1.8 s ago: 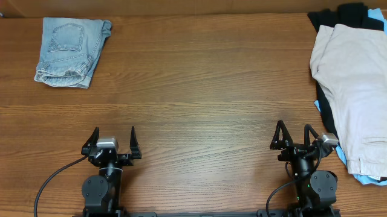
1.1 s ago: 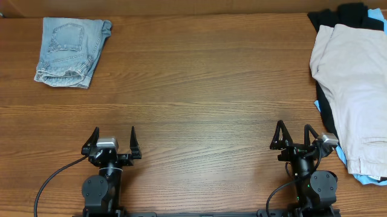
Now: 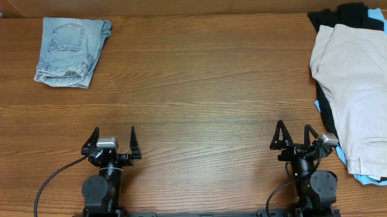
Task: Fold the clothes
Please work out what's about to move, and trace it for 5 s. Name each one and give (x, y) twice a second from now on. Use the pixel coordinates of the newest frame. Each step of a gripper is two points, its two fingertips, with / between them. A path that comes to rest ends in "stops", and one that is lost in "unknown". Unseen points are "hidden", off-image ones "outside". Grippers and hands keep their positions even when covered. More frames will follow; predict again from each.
beige shorts: (360, 93) (360, 93) (360, 93) (360, 93) (360, 93) (360, 93) (360, 93) (360, 93) (360, 91) (358, 84) (333, 83)
robot's left gripper: (99, 129)/(132, 128) (103, 127)/(136, 128) (100, 119)/(136, 124) (95, 97)/(135, 107) (117, 74)/(150, 86) (127, 81)/(156, 89) (131, 84)/(158, 91) (131, 83)/(158, 90) (131, 83)/(158, 90) (132, 76)/(159, 84) (131, 71)/(157, 78)
robot's right gripper: (277, 123)/(305, 126) (279, 121)/(306, 123) (286, 121)/(320, 119) (298, 111)/(339, 109) (277, 78)/(313, 79) (349, 78)/(373, 103) outside outside outside (380, 120)/(381, 122) (303, 73)/(305, 74)

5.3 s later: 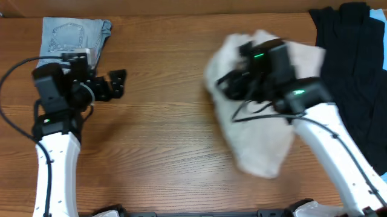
beige shorts: (261, 96) (222, 105) (215, 107) (212, 106) (207, 102) (201, 98) (198, 95) (198, 95) (207, 92) (219, 87) (218, 87)
robot's left gripper: (98, 73)/(125, 72) (82, 75)/(111, 72) (142, 61)/(168, 71) (164, 35)/(186, 48) (185, 52)/(196, 61) (163, 41)/(163, 41) (88, 39)/(116, 38) (98, 38)/(129, 37) (103, 31)/(133, 33) (148, 62)/(173, 67) (189, 89)/(210, 98)
robot's right gripper: (216, 87)/(220, 87) (194, 104)/(210, 103) (251, 88)/(271, 95) (251, 90)/(273, 97) (251, 90)/(273, 97) (251, 88)/(274, 96) (249, 89)/(272, 96) (245, 115)/(264, 121) (245, 127)/(245, 127) (270, 111)/(280, 118) (266, 109)/(282, 120)

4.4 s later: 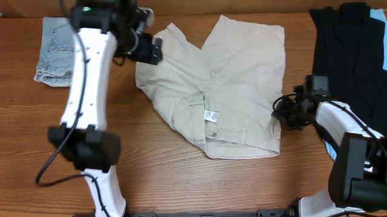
beige shorts: (219, 87) (218, 87) (218, 87) (216, 87) (213, 88) (207, 93) (201, 98) (195, 104) (205, 96) (214, 88) (217, 86)
robot's left gripper: (135, 54)/(162, 58) (187, 88)/(207, 96) (194, 98)/(199, 101) (182, 100)/(182, 100) (161, 124)/(161, 124) (136, 158)/(158, 166) (146, 92)/(177, 100) (163, 39)/(191, 50) (186, 41)/(208, 55) (186, 45)/(208, 59) (173, 45)/(197, 58)
robot's right gripper: (272, 114)/(275, 116) (266, 109)/(282, 120) (266, 109)/(282, 120) (266, 108)/(282, 119) (265, 108)/(281, 119) (265, 107)/(281, 119) (263, 119)/(278, 130) (256, 137)/(270, 143) (267, 117)/(267, 118) (291, 77)/(294, 79) (275, 68)/(298, 80)

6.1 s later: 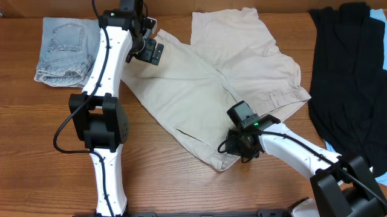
beige shorts: (219, 86) (221, 96) (220, 101) (219, 106) (206, 103) (192, 101) (183, 99) (181, 99) (178, 99) (185, 97) (201, 93)
robot's left gripper: (132, 52)/(158, 59) (131, 55)/(158, 62) (155, 39)/(179, 48) (207, 43)/(225, 60) (202, 53)/(219, 70) (178, 57)/(200, 67) (134, 78)/(159, 78) (133, 88)/(159, 87) (124, 43)/(154, 42) (117, 30)/(148, 29) (117, 28)/(148, 27)
robot's right gripper: (229, 150)/(237, 152) (250, 174)/(250, 174) (241, 153)/(253, 157) (249, 118)/(275, 128) (256, 115)/(282, 126) (255, 112)/(281, 124) (248, 96)/(274, 106) (240, 94)/(263, 100) (237, 102)/(255, 104) (242, 96)/(258, 98) (275, 88)/(290, 93)

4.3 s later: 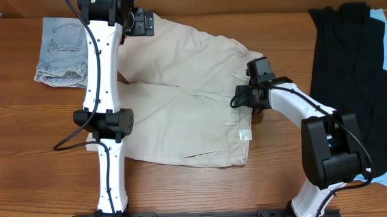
beige shorts: (178, 98) (195, 95) (206, 93) stops
robot's left gripper: (117, 30)/(149, 29) (117, 28)/(148, 27) (116, 26)/(148, 25) (111, 20)/(146, 18) (92, 77)/(131, 71) (106, 140)/(126, 115) (123, 155)/(134, 130) (127, 149)/(130, 138) (129, 146)/(129, 146) stops
robot's right gripper: (237, 100)/(255, 101) (259, 90)/(274, 93) (278, 85)/(298, 92) (291, 60)/(324, 75) (305, 123)/(338, 146) (283, 133)/(307, 159) (279, 135)/(306, 158) (275, 137)/(300, 157) (270, 152)/(290, 170) (258, 152)/(267, 161) (267, 155)/(267, 156)

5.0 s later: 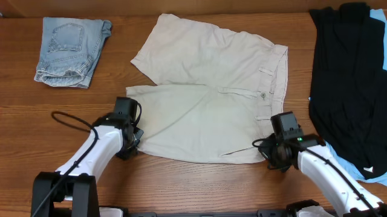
beige shorts: (207, 93) (212, 83) (216, 86) (218, 95) (222, 94) (227, 92) (227, 92) (227, 92) (227, 92) (210, 92) (191, 98)
robot's left gripper: (129, 146)/(129, 146) (120, 99)/(120, 99) (113, 98)/(113, 98) (130, 76)/(130, 76) (156, 53)/(156, 53) (149, 38)/(173, 27) (138, 51)/(165, 50) (160, 62)/(182, 70) (158, 67)/(182, 76) (133, 91)/(158, 87) (112, 114)/(137, 103)
robot's right gripper: (267, 155)/(267, 156) (280, 124)/(280, 125) (290, 152)/(291, 152) (289, 136)/(289, 136) (295, 111)/(296, 112) (292, 72)/(311, 94) (276, 78)/(302, 93) (274, 82)/(300, 97) (274, 82)/(300, 97) (272, 83)/(298, 98) (270, 87)/(295, 102)

